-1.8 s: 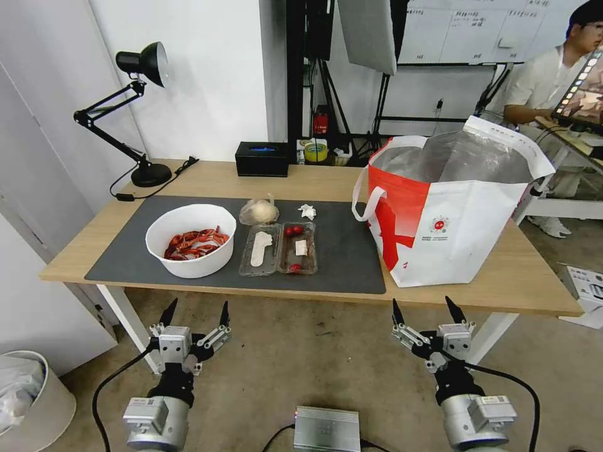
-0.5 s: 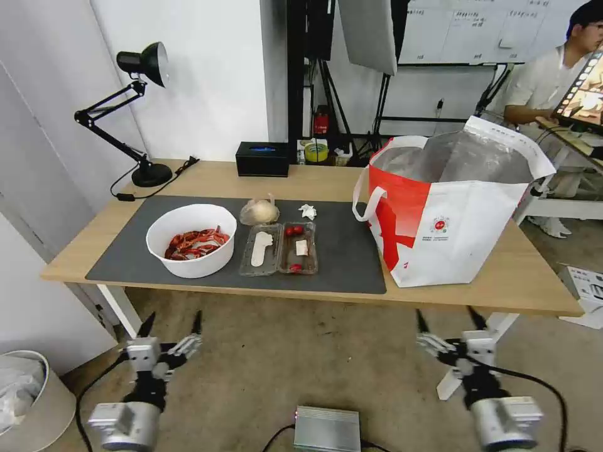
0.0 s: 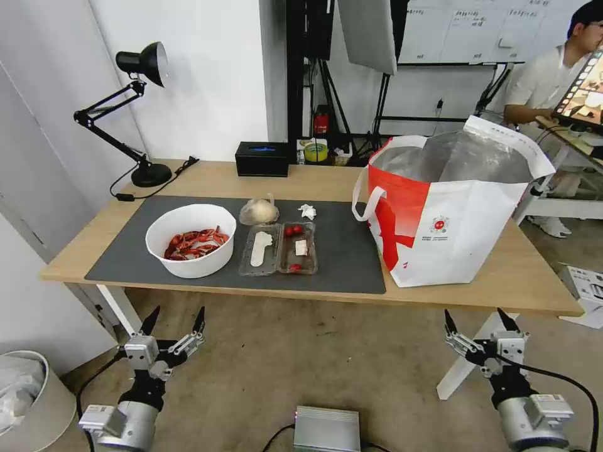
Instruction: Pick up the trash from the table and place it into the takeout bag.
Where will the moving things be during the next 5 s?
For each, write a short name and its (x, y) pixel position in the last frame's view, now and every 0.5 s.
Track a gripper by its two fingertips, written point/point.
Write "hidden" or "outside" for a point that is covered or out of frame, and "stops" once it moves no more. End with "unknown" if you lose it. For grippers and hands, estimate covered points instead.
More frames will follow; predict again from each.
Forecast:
clear plastic clamshell box: (279, 249) (279, 249) (279, 249) (279, 249) (279, 249) (279, 249) (279, 249) (277, 248) (280, 246) (290, 246) (297, 246)
robot's left gripper: (158, 309)/(203, 309) (177, 295)/(219, 295) (194, 285)/(224, 271) (220, 284)/(240, 260) (254, 279)/(270, 251) (265, 278)/(281, 249) (270, 278)/(286, 250) (258, 272)/(276, 246) (258, 250)/(278, 226) (274, 238)/(294, 226) (284, 238)/(291, 237)
robot's right gripper: (499, 312)/(447, 313) (497, 311)/(444, 312) (491, 312)/(439, 313) (495, 312)/(443, 313) (498, 310)/(444, 311) (500, 314)/(447, 314) (501, 324)/(449, 322) (498, 327)/(447, 324) (498, 328)/(447, 324) (497, 325)/(445, 320) (490, 319)/(439, 314)

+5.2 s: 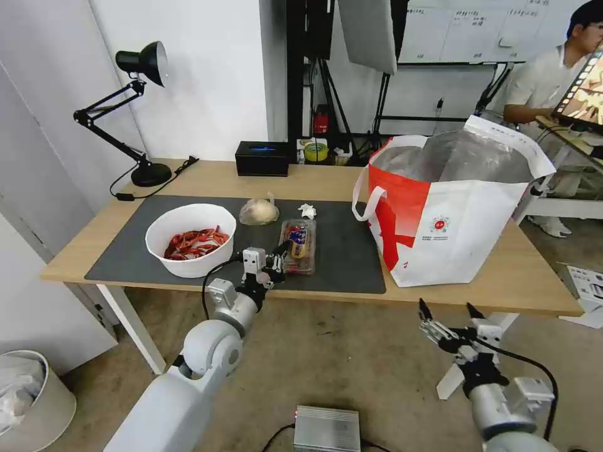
clear plastic clamshell box: (297, 247) (297, 247) (297, 247) (297, 247) (297, 247) (296, 246) (295, 246) (294, 247) (296, 247) (299, 246) (308, 232)
robot's left gripper: (288, 241)/(288, 241) (292, 241)/(292, 241) (293, 248)/(294, 248) (293, 251)/(293, 251) (291, 253)/(291, 253) (296, 258)/(296, 258) (293, 259)/(294, 259) (295, 259)/(295, 259) (279, 246)/(287, 250) (221, 254)/(252, 261) (189, 265)/(233, 273)
robot's right gripper: (473, 309)/(425, 304) (419, 283)/(381, 277) (380, 261)/(349, 251) (352, 249)/(325, 235) (331, 246)/(306, 231) (321, 252)/(296, 237) (314, 252)/(291, 239) (306, 252)/(297, 247) (303, 249)/(303, 249) (306, 243)/(305, 243) (313, 232)/(313, 232)

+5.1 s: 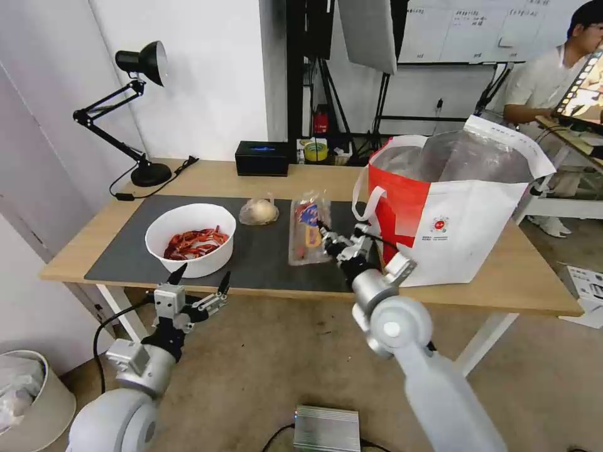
clear plastic clamshell box: (310, 229) (374, 181) (438, 134) (450, 138) (449, 154) hidden hidden hidden hidden hidden hidden
robot's left gripper: (185, 266)/(229, 273) (169, 268)/(217, 276) (173, 270)/(222, 278) (168, 271)/(217, 278) (168, 272)/(217, 279) (166, 270)/(215, 277) (160, 267)/(211, 274) (166, 271)/(214, 277) (165, 277)/(212, 281) (164, 282)/(211, 285) (163, 284)/(210, 286)
robot's right gripper: (319, 224)/(318, 224) (352, 179)/(352, 179) (456, 125)/(456, 125) (473, 135)/(473, 135) (465, 148)/(463, 142) (466, 147)/(461, 119) (462, 125)/(445, 95) (447, 194)/(407, 189) (438, 253)/(393, 253) (425, 273)/(380, 274) (412, 275)/(367, 278)

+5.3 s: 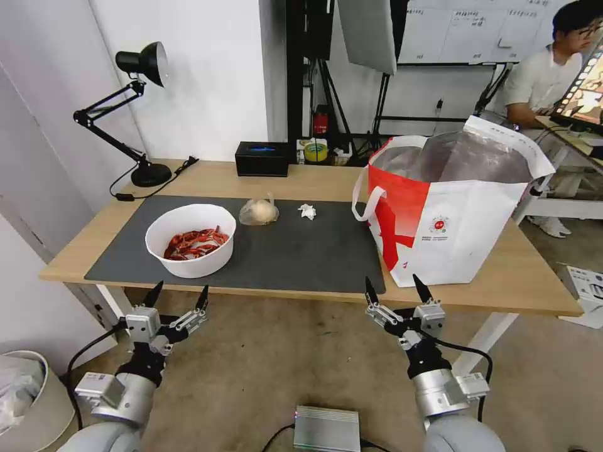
crumpled white tissue: (307, 211) (307, 211) (307, 211) (307, 211) (307, 211) (307, 211) (307, 211) (307, 211) (305, 209) (300, 203) (295, 197)
robot's left gripper: (160, 285)/(207, 287) (154, 280)/(203, 284) (143, 283)/(193, 287) (122, 282)/(174, 284) (109, 287)/(161, 287) (104, 295)/(156, 294) (105, 293)/(156, 291) (104, 297)/(154, 294) (105, 301)/(153, 299) stops
robot's right gripper: (413, 277)/(367, 280) (397, 271)/(353, 275) (362, 243)/(323, 249) (335, 213)/(300, 217) (320, 191)/(286, 192) (330, 195)/(297, 195) (323, 199)/(292, 198) (325, 208)/(295, 207) (322, 211)/(302, 211) (315, 212)/(311, 211) (313, 210)/(313, 210)

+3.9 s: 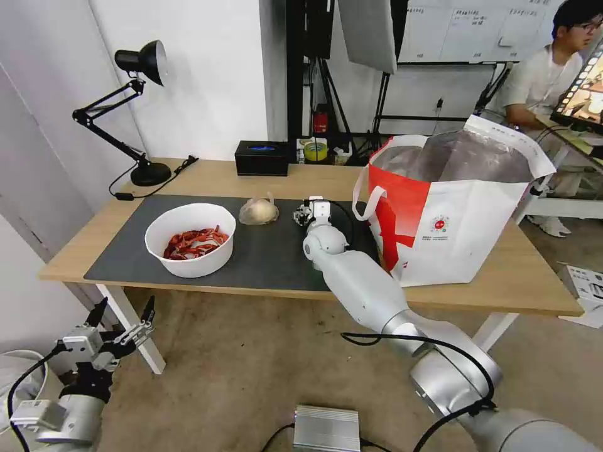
crumpled white tissue: (306, 210) (301, 204) (296, 198) (291, 192) (295, 212) (332, 231) (421, 193) (464, 159) (464, 151) (464, 145) hidden
robot's left gripper: (104, 300)/(153, 298) (104, 303)/(153, 300) (102, 303)/(152, 300) (99, 303)/(149, 299) (99, 302)/(148, 300) (112, 303)/(159, 305) (125, 303)/(172, 306) (134, 304)/(179, 308) stops
robot's right gripper: (324, 209)/(299, 209) (317, 211)/(310, 211) (314, 211)/(314, 211) (297, 198)/(297, 198) (286, 204)/(285, 204) (327, 226)/(327, 226) (409, 206)/(409, 206) (503, 119)/(502, 119) (486, 115)/(486, 115) (478, 158)/(459, 155) (491, 129)/(449, 125)

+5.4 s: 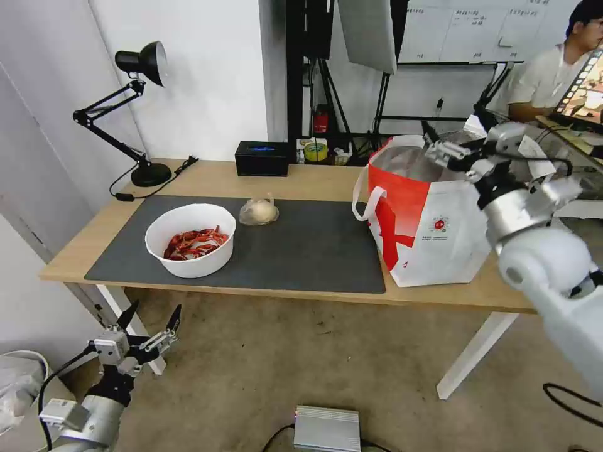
robot's left gripper: (136, 304)/(180, 307) (131, 300)/(176, 303) (135, 302)/(180, 306) (135, 307)/(180, 310) (127, 308)/(174, 311) (122, 309)/(169, 311) (122, 310)/(169, 312) (120, 312)/(167, 314) (119, 316)/(167, 317) (118, 319)/(164, 319) (124, 322)/(170, 322)
robot's right gripper: (477, 107)/(425, 120) (469, 127)/(413, 146) (486, 192)/(431, 201) (445, 261)/(398, 265) (411, 287)/(367, 291) (402, 296)/(358, 300) (400, 298)/(356, 302) (383, 282)/(341, 286) (353, 241)/(316, 245) (312, 198)/(277, 201) (289, 180)/(256, 182)

